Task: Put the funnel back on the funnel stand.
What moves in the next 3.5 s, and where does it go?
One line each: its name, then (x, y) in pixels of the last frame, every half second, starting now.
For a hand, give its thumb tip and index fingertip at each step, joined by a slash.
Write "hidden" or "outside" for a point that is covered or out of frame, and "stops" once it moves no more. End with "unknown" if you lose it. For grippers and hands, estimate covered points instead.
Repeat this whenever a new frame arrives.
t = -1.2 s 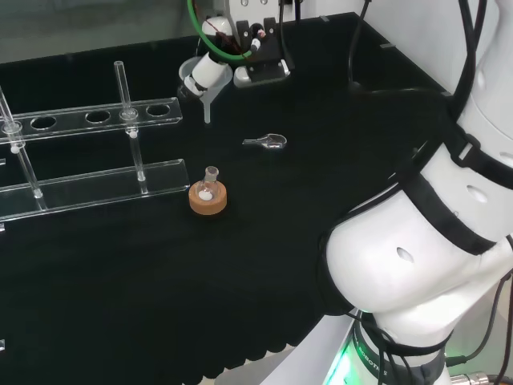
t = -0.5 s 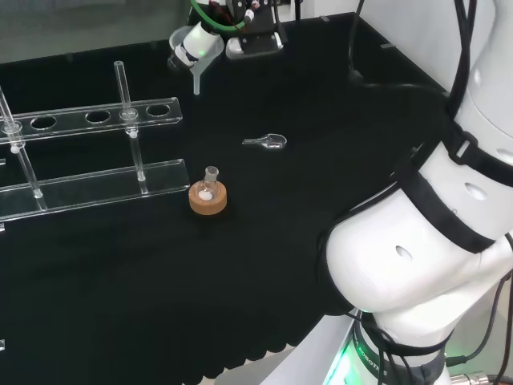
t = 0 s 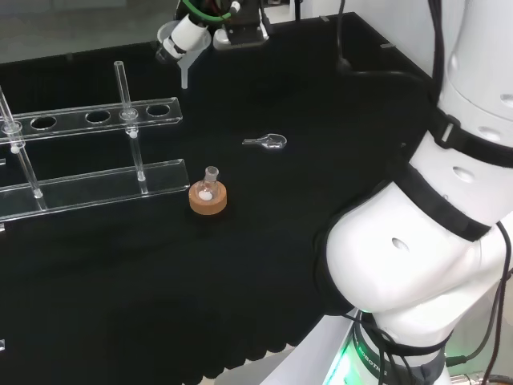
translucent plastic funnel: (184, 49) (175, 57) (166, 65) (159, 73) (159, 84) (161, 95) (158, 107) (157, 103)
robot hand: (162, 58)/(183, 26) (154, 66)/(173, 34) (146, 74)/(164, 42) (139, 82)/(156, 50) (140, 93)/(156, 61) (145, 102)/(158, 69) (148, 104)/(151, 71) (139, 94)/(151, 53)

